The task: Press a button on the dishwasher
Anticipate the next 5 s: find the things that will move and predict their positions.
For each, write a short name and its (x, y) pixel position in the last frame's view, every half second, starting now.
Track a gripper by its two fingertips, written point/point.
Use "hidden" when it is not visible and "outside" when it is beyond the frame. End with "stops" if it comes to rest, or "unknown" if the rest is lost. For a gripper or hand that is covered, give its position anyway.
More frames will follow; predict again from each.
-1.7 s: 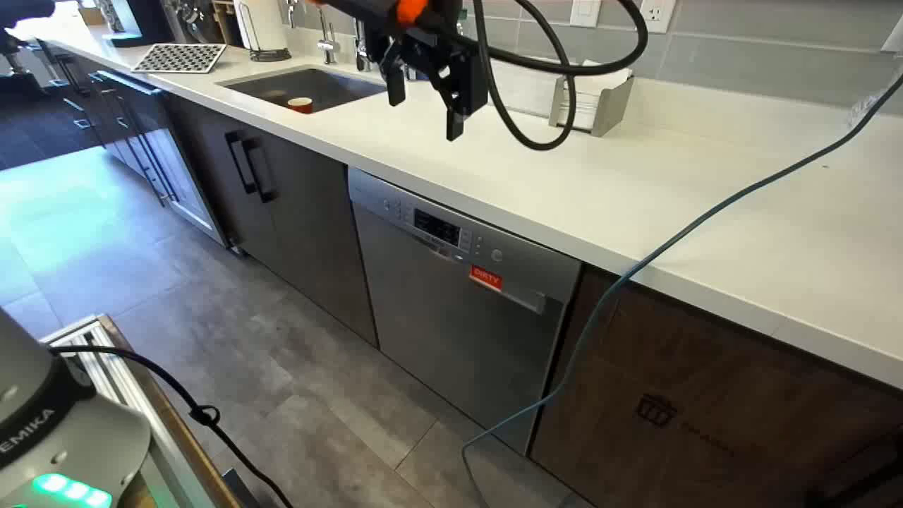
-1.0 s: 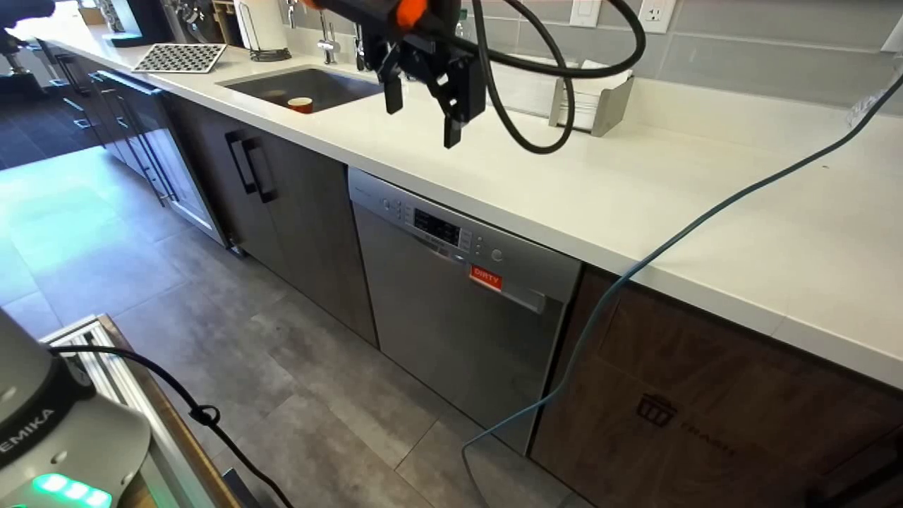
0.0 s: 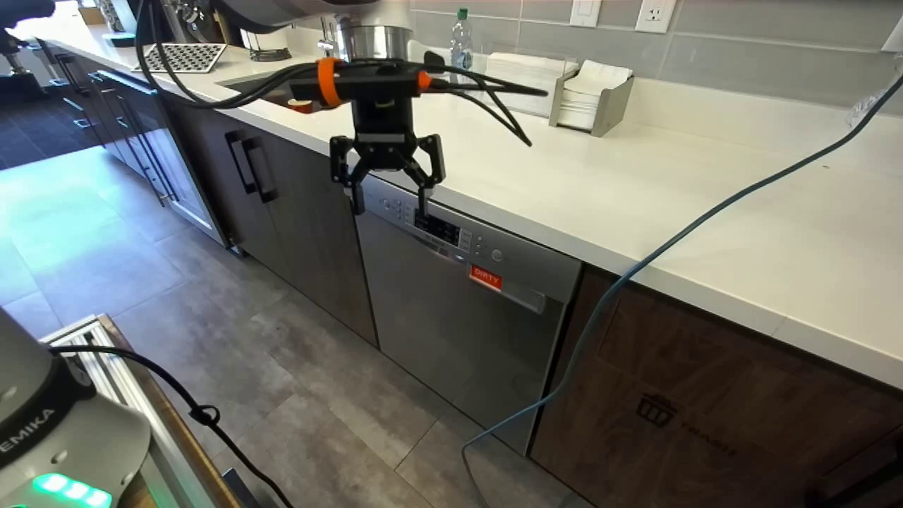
gripper: (425, 214)/(366, 214) (432, 217)/(372, 225) (432, 216)/(373, 225) (422, 222)/(368, 235) (423, 227)/(375, 246) (429, 228)/(383, 248) (422, 235)/(378, 255) (427, 233)/(386, 257) (435, 233)/(412, 250) (429, 239)/(428, 240) (438, 236)/(438, 237)

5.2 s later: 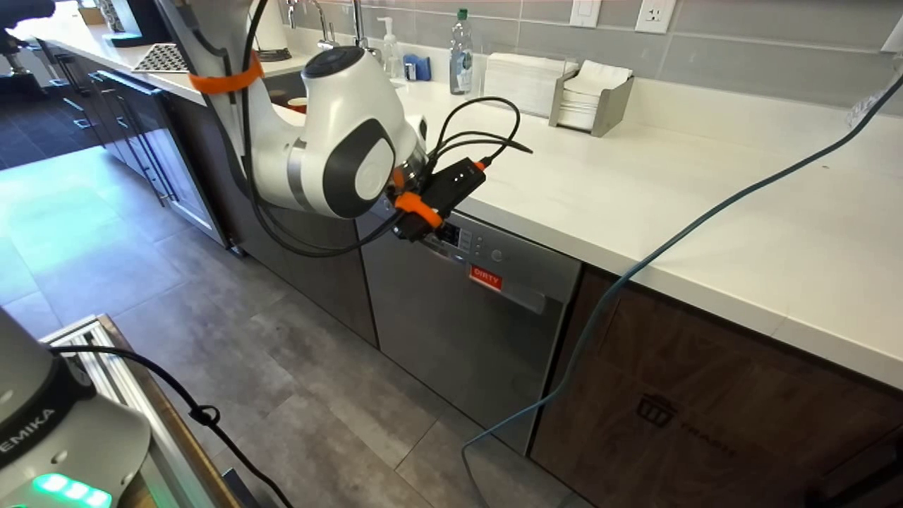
gripper: (441, 235)/(441, 235) (447, 234)/(447, 235) (452, 236)/(452, 236) (456, 235)/(456, 235) (460, 235)/(459, 235) stops

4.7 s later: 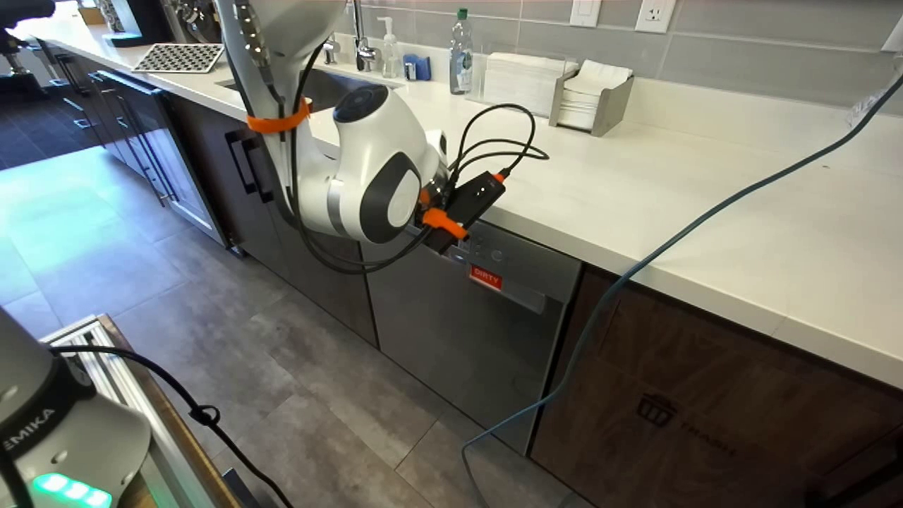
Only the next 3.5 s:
gripper: (464, 236)/(464, 236) (464, 235)/(464, 236) (464, 235)/(464, 236) (464, 235)/(464, 236) (465, 236)/(464, 236) (466, 238)/(466, 238) (457, 237)/(447, 246) (452, 224)/(423, 249)

